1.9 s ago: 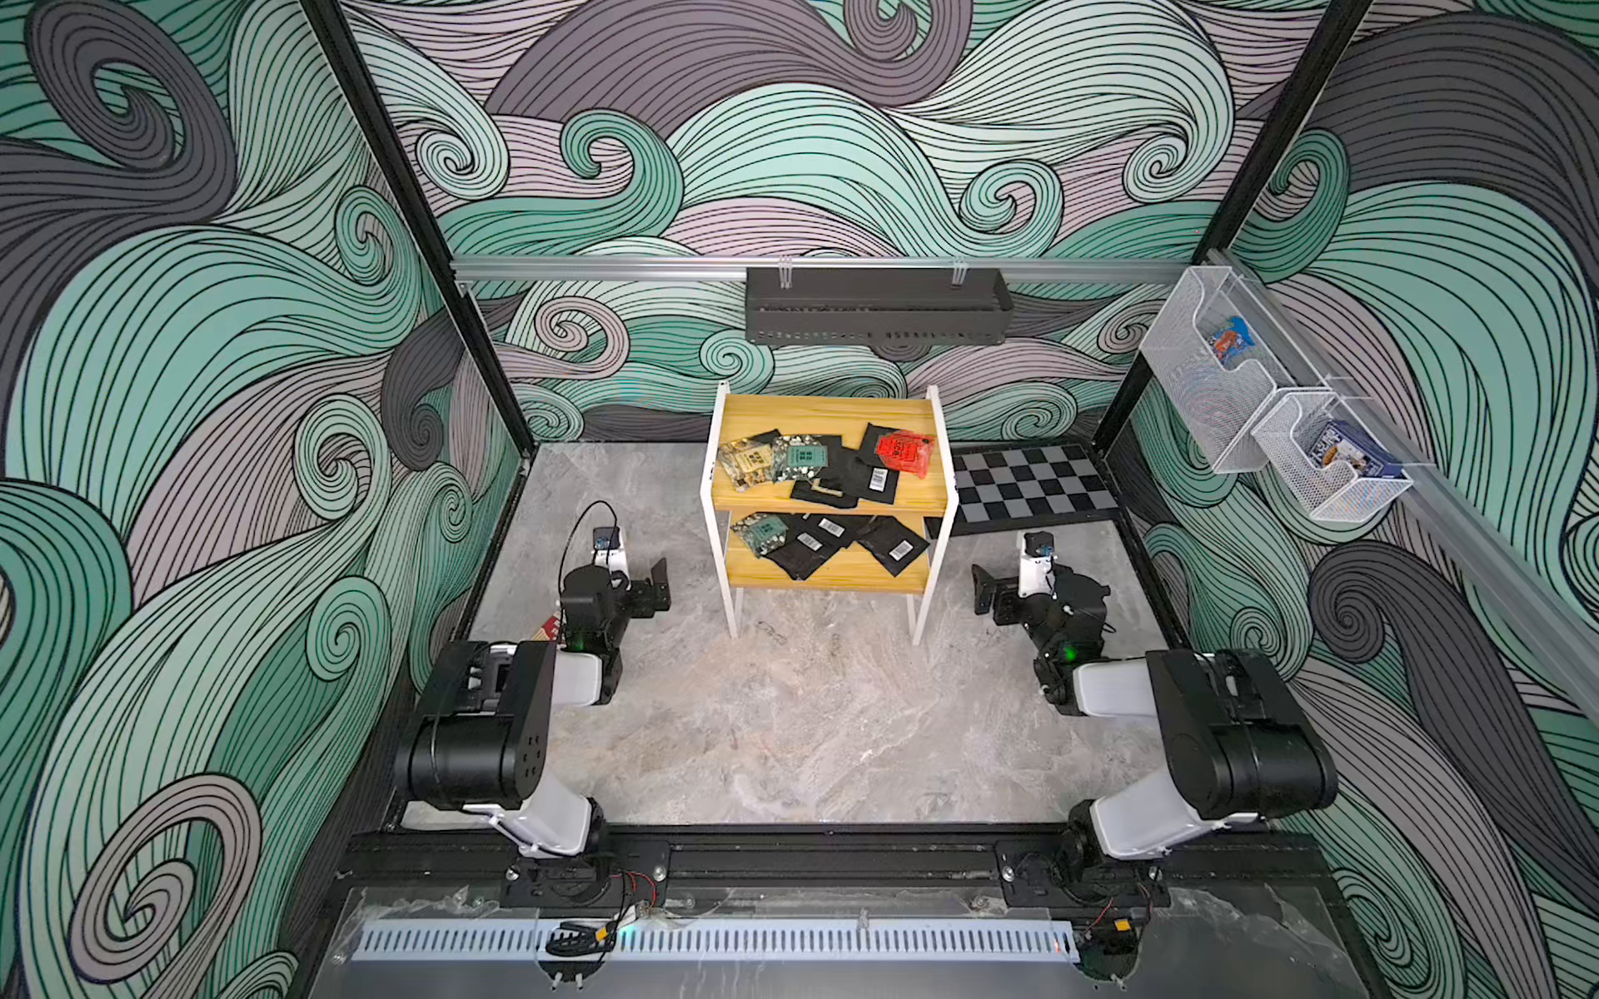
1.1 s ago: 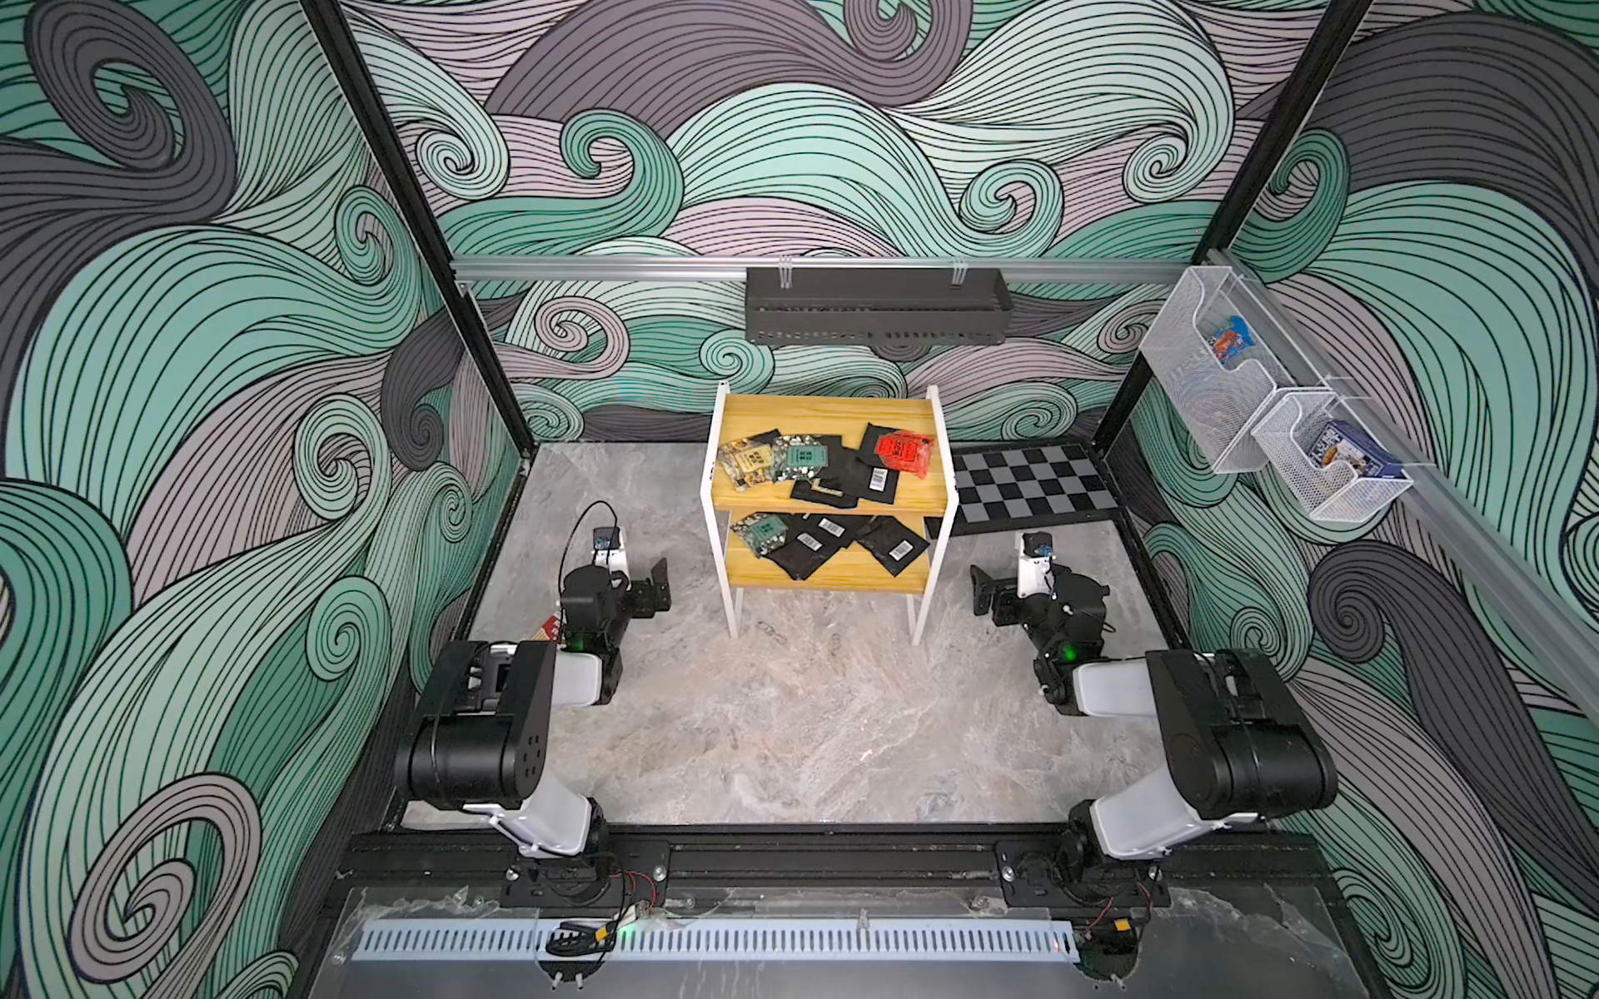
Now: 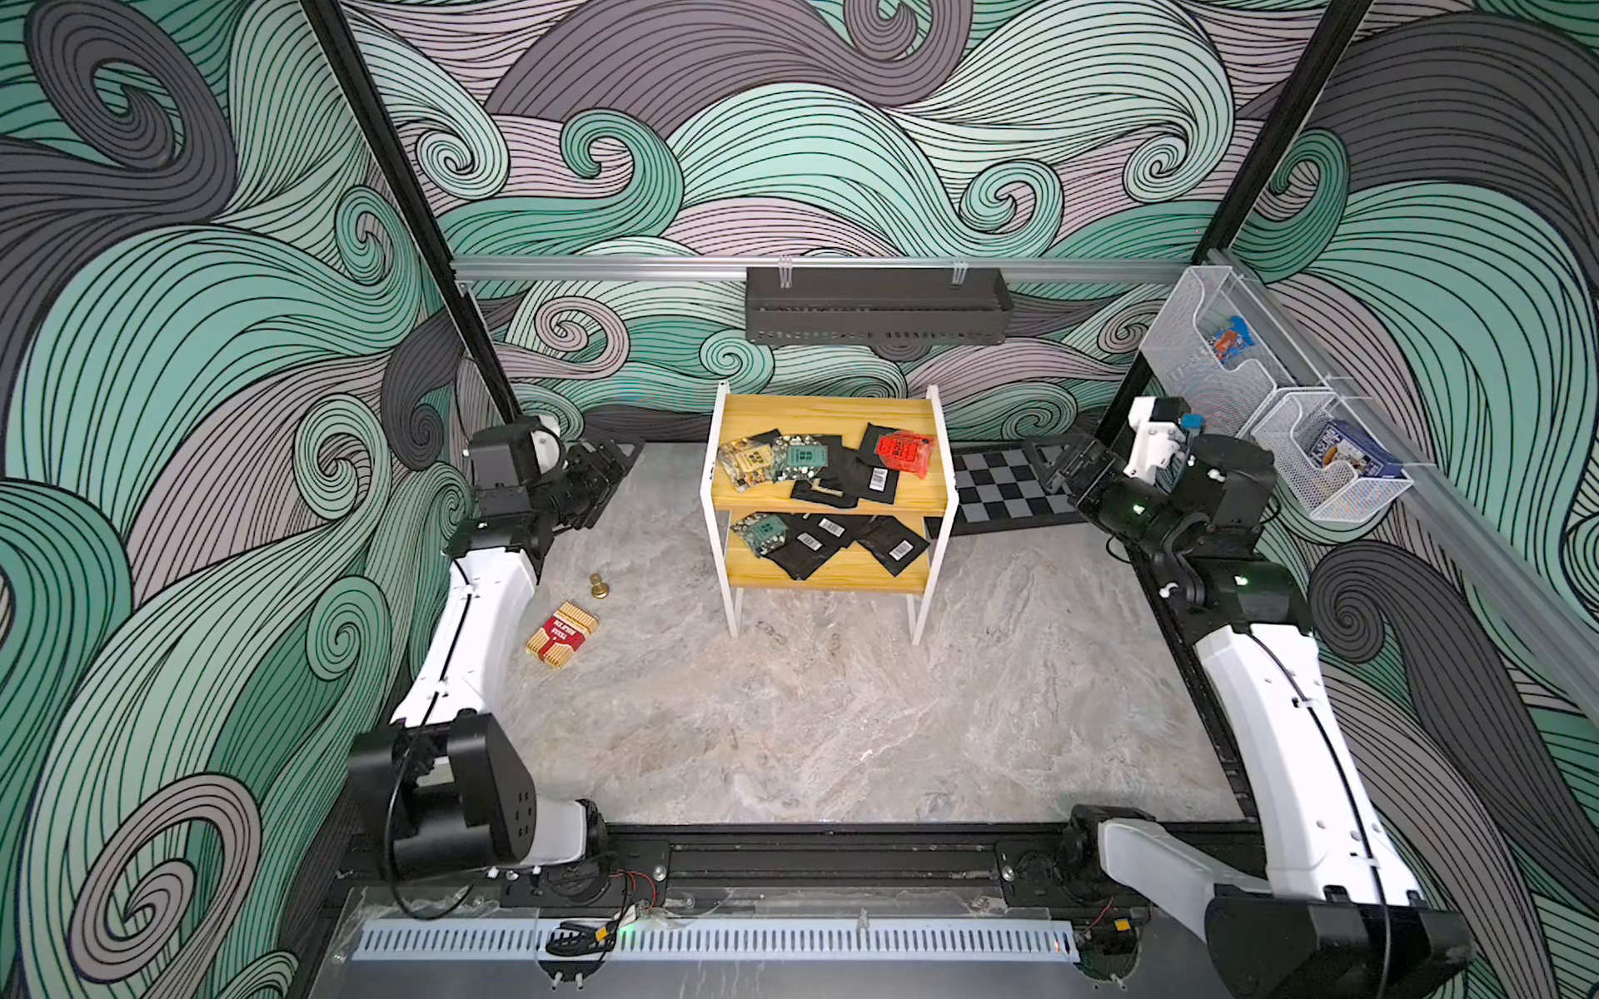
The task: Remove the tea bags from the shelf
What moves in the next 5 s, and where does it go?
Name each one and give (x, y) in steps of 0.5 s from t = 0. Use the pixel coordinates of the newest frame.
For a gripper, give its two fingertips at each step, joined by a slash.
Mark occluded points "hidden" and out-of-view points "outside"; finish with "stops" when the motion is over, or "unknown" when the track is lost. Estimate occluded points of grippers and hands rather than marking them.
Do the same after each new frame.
red-label tea bag: (897, 450) (897, 450) (897, 450) hidden hidden hidden (894, 452) (896, 454) (897, 451) (897, 438) (939, 425)
robot's left gripper: (613, 481)/(637, 444) (655, 470)/(684, 453) (678, 487)/(705, 479) (686, 497)/(709, 490) (688, 502)/(711, 496) stops
robot's right gripper: (1027, 441)/(1063, 470) (933, 426)/(967, 430) (857, 467)/(894, 459) (861, 456)/(902, 445) (851, 459)/(895, 447) (854, 459)/(889, 450) (866, 456)/(881, 452) (873, 456)/(873, 456) (869, 443)/(869, 443) (878, 424)/(878, 424) (943, 392)/(943, 392)

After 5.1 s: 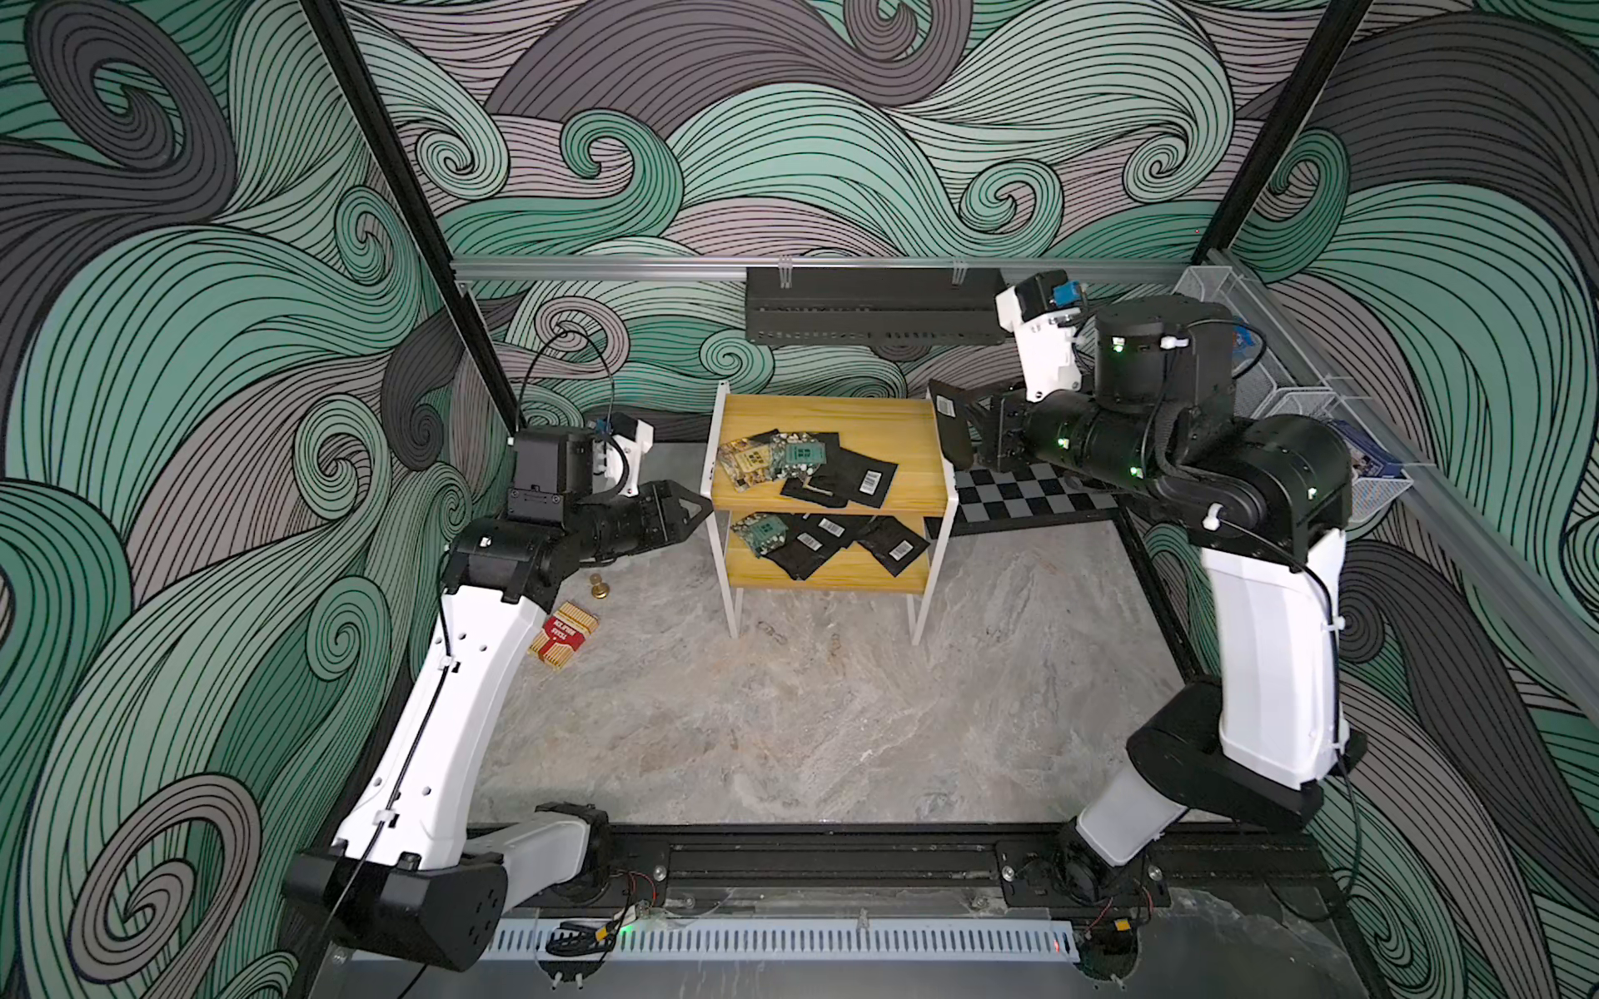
red-label tea bag: (949, 422) (1062, 517) (1027, 582) (999, 602) (992, 612) (985, 623) stops
robot's right gripper: (963, 399)/(963, 399) (1069, 488)/(1069, 488) (1034, 558)/(1034, 558) (999, 575)/(999, 575) (970, 593)/(970, 593) (960, 579)/(975, 582) (978, 549)/(1001, 553) (994, 521)/(1025, 525) (942, 488)/(976, 483) (854, 474)/(896, 465) (832, 485)/(875, 470)

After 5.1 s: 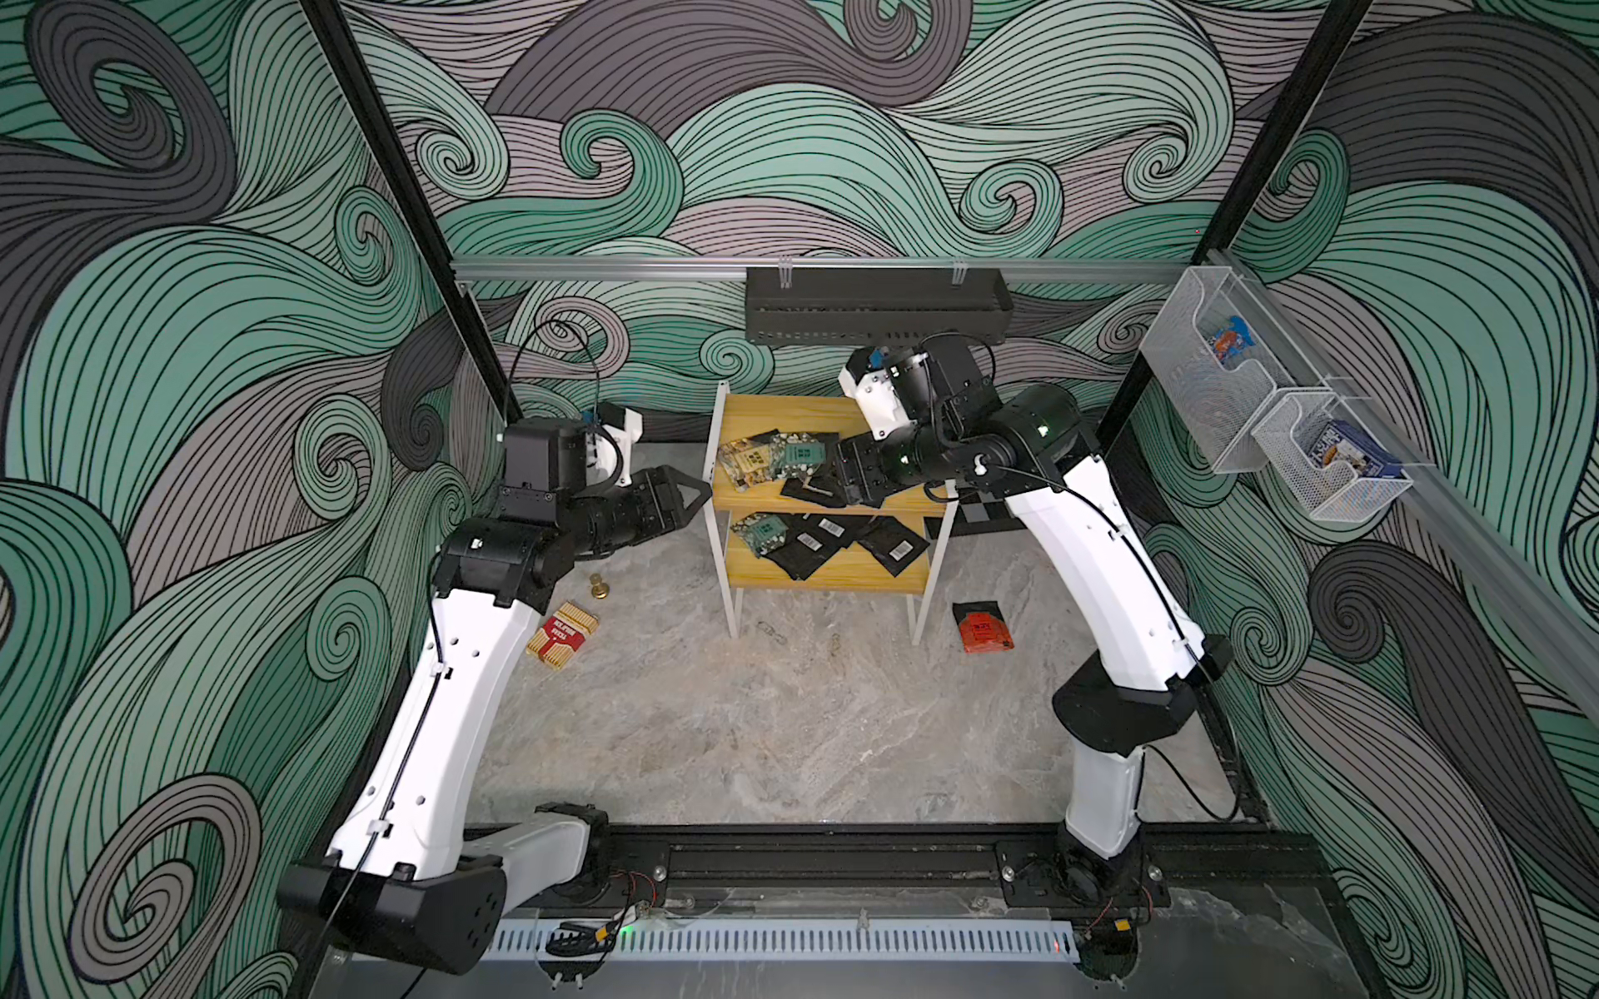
robot's right gripper: (827, 475)/(871, 460) (802, 462)/(848, 449) (806, 460)/(843, 449) (817, 455)/(834, 450) (818, 446)/(853, 436) (873, 452)/(925, 441) (858, 474)/(913, 464) (858, 479)/(903, 470) (873, 478)/(900, 473) (872, 476)/(914, 468) (835, 464)/(887, 449)

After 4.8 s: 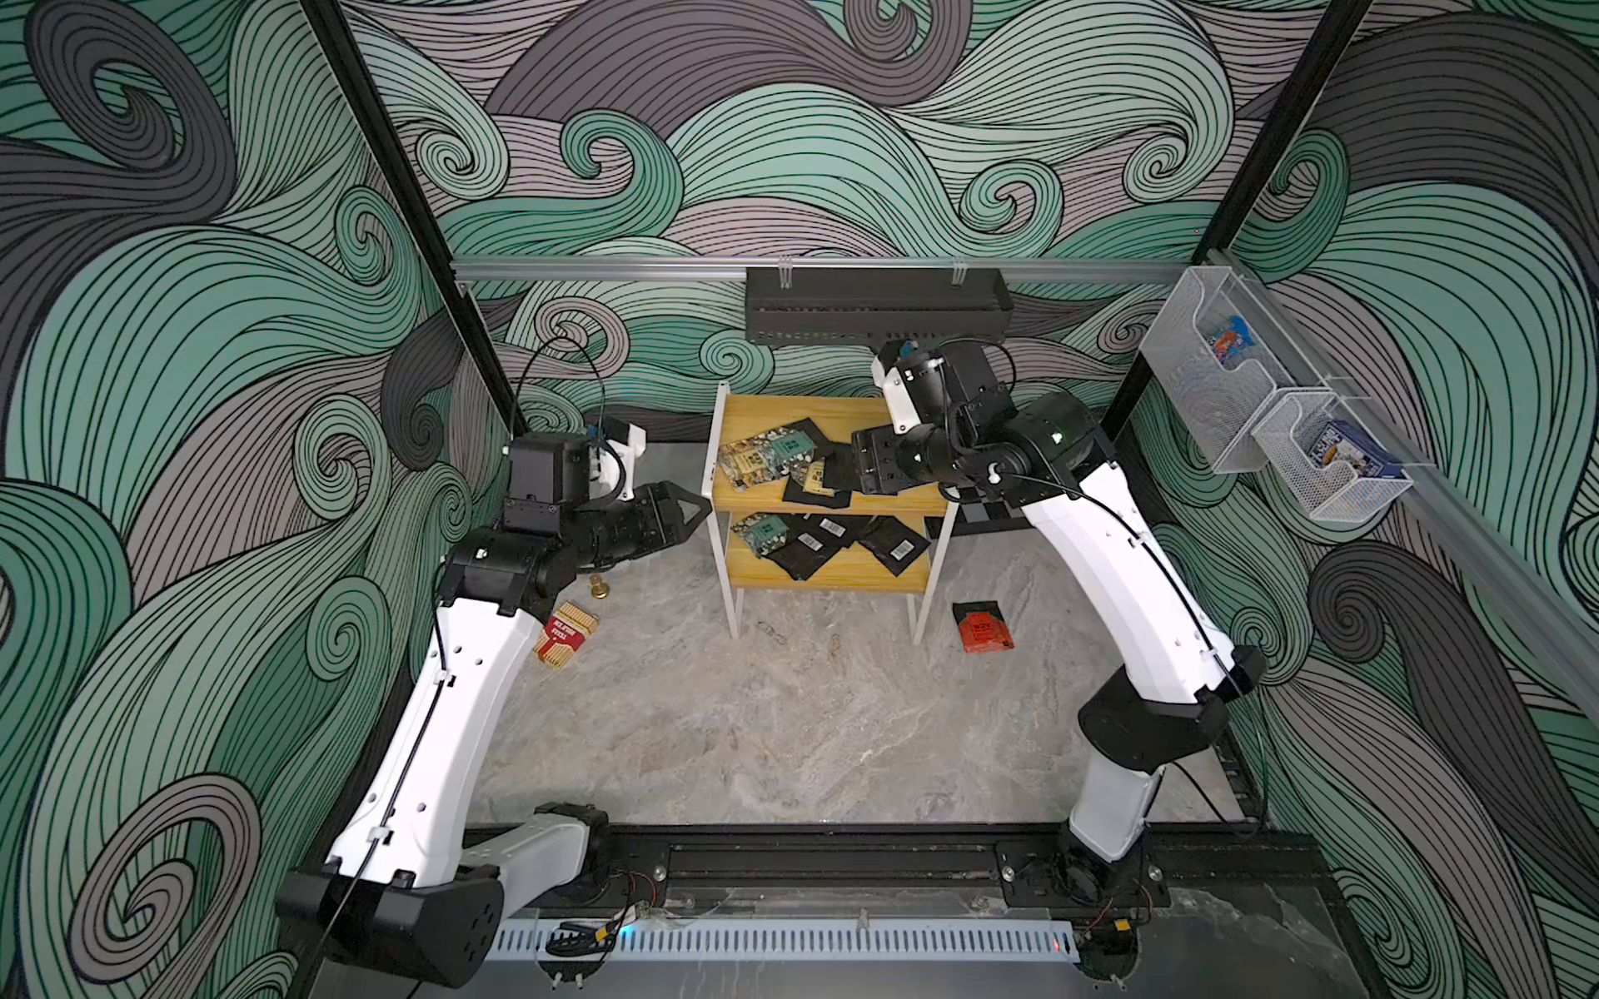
orange-label tea bag: (859, 465) (854, 465) (853, 465) (857, 462) (867, 452) (923, 469) (986, 537) (993, 663) (986, 681) (991, 701) (975, 724)
robot's right gripper: (853, 460)/(904, 448) (822, 476)/(874, 459) (832, 480)/(873, 465) (849, 475)/(877, 466) (868, 458)/(872, 456) (926, 451)/(932, 449) (1004, 562)/(1011, 561) (995, 663)/(1001, 666) (981, 672)/(986, 676) (983, 666)/(997, 678) (988, 666)/(1007, 680)

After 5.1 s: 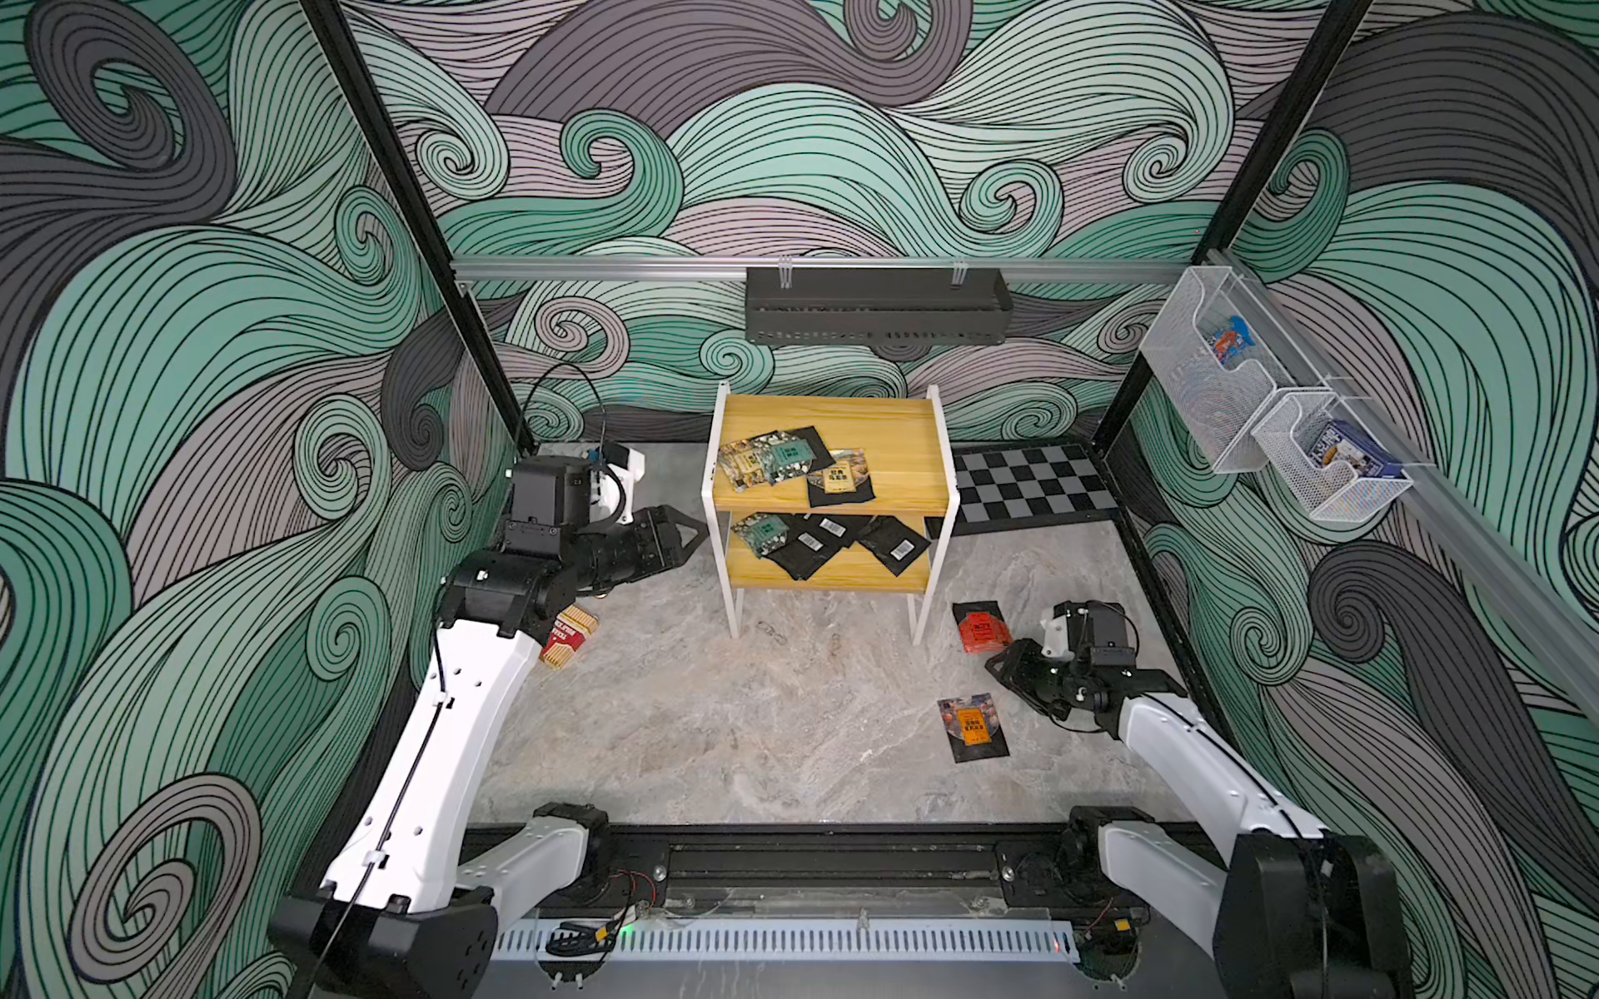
black tea bag with yellow label: (839, 480) (839, 480) (839, 480) (839, 480) (839, 480) (839, 480) (841, 479) (847, 476) (854, 472) (877, 472) (899, 467)
robot's right gripper: (989, 664)/(1008, 679) (1009, 607)/(1036, 618) (992, 555)/(1027, 556) (891, 530)/(936, 503) (828, 530)/(871, 479) (810, 524)/(845, 472) (816, 525)/(846, 482) (845, 519)/(864, 494) (858, 504)/(863, 497) (876, 484)/(876, 484) (902, 469)/(902, 469)

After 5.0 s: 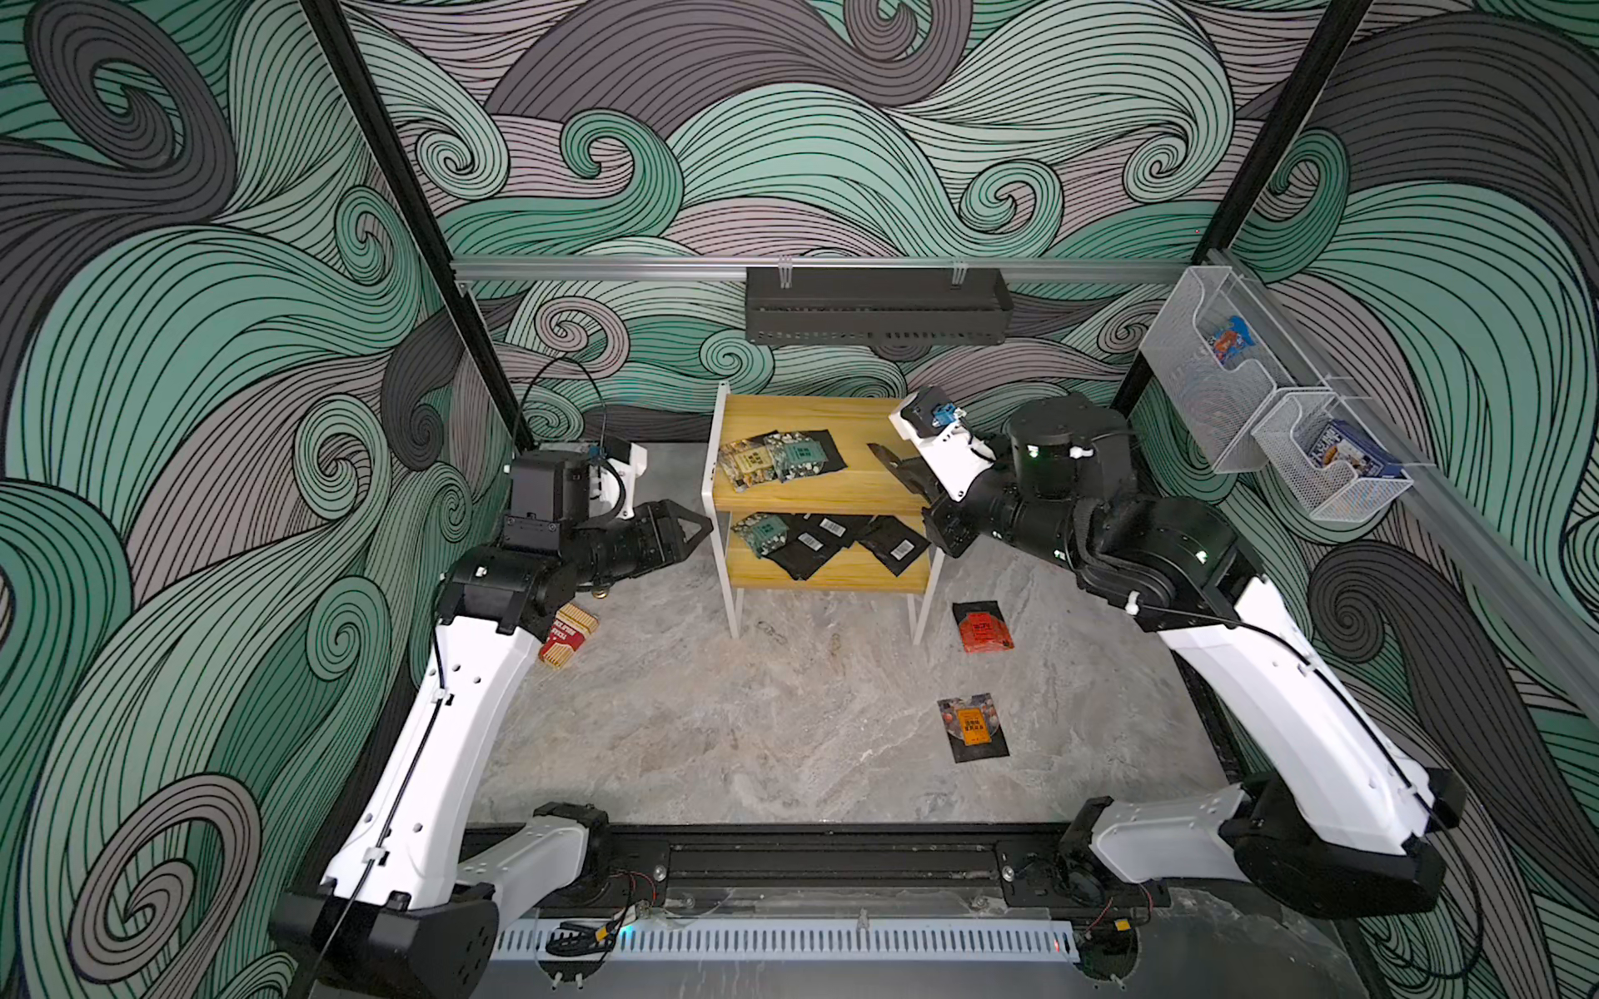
black tea bag with yellow label: (899, 467) (927, 507) (934, 612) (922, 689) (912, 712) (909, 719) (902, 724) (887, 722) stops
robot's left gripper: (686, 534)/(710, 525) (686, 535)/(710, 526) (682, 568)/(711, 558) (681, 604)/(711, 592) (682, 611)/(712, 599) (684, 611)/(713, 599) (684, 612)/(714, 600) (685, 611)/(714, 599) (685, 608)/(714, 596) (678, 564)/(709, 553) (672, 517)/(704, 507)
robot's right gripper: (902, 469)/(902, 469) (946, 509)/(946, 509) (946, 606)/(946, 606) (927, 681)/(927, 681) (916, 701)/(916, 701) (926, 708)/(926, 708) (926, 716)/(926, 716) (911, 704)/(923, 707) (913, 682)/(934, 684) (880, 648)/(912, 632) (839, 572)/(881, 546)

